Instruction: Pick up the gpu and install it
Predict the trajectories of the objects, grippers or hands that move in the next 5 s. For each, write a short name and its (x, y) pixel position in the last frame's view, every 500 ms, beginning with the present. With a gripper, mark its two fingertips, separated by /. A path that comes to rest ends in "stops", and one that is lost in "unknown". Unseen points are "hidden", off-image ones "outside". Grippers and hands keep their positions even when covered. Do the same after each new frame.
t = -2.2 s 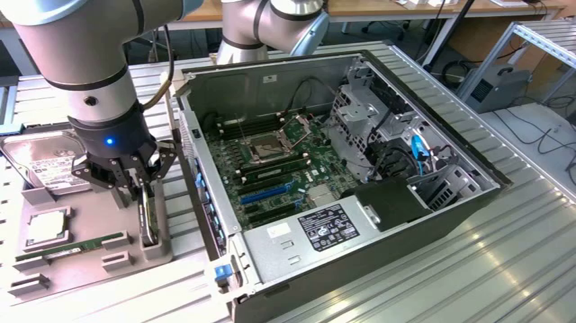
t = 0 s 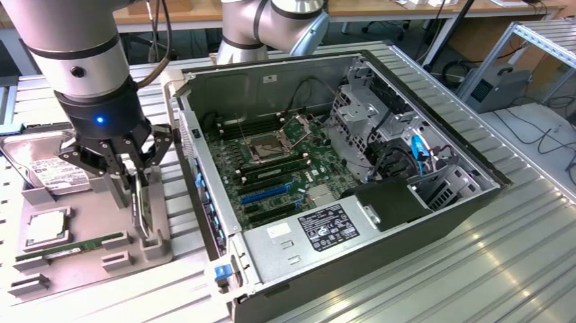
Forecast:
graphics card: (142, 201) (141, 199) (140, 197) (139, 195) (138, 193) (137, 191) (136, 189) (136, 187) (135, 185) stops
gripper: (144, 181)/(131, 184) (143, 179)/(130, 182) (142, 178)/(130, 180) (141, 175)/(129, 178) (140, 173)/(128, 176) (140, 171)/(127, 173) (139, 168)/(126, 170) (138, 166)/(125, 168) (137, 164)/(124, 166) stops

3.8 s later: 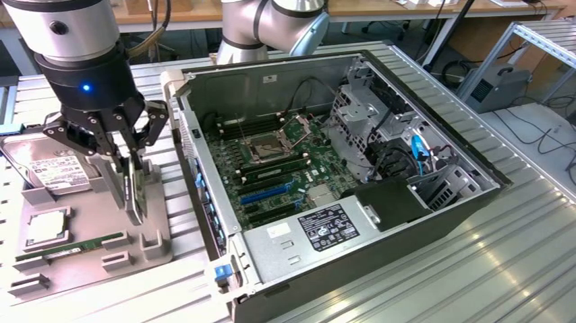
graphics card: (135, 186) (134, 184) (133, 182) (132, 179) (132, 178) (131, 176) (130, 174) (129, 172) (128, 169) (126, 167) (125, 165)
gripper: (137, 164)/(124, 167) (137, 162)/(123, 165) (136, 160)/(122, 163) (135, 158)/(122, 161) (134, 156)/(121, 158) (133, 154)/(120, 156) (132, 151)/(118, 153) (132, 148)/(117, 151) (131, 146)/(116, 148) (130, 143)/(115, 145) (129, 140)/(114, 143)

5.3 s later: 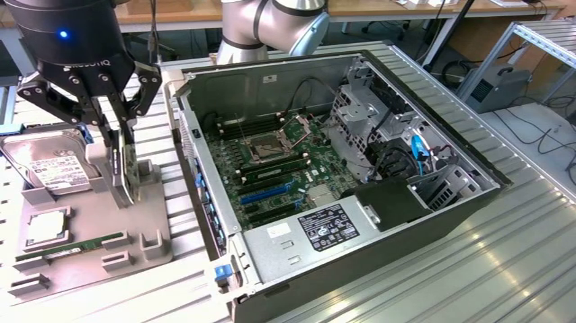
graphics card: (125, 163) (124, 161) (123, 158) (122, 155) (121, 153) (120, 150) (119, 148) (117, 145) (116, 143) (115, 141) (114, 139)
gripper: (128, 139)/(114, 141) (127, 136)/(112, 138) (126, 133)/(111, 136) (125, 130)/(110, 132) (124, 127)/(109, 129) (123, 125)/(108, 127) (122, 121)/(106, 123) (121, 118)/(105, 120) (120, 115)/(104, 117) stops

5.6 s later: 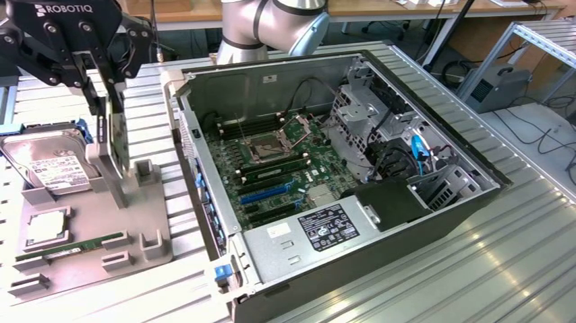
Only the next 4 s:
gripper: (117, 107)/(100, 109) (116, 105)/(99, 107) (115, 103)/(99, 105) (115, 101)/(98, 103) (115, 101)/(98, 103) (115, 101)/(98, 103) (118, 101)/(101, 103) (123, 101)/(106, 103) (129, 101)/(113, 103)

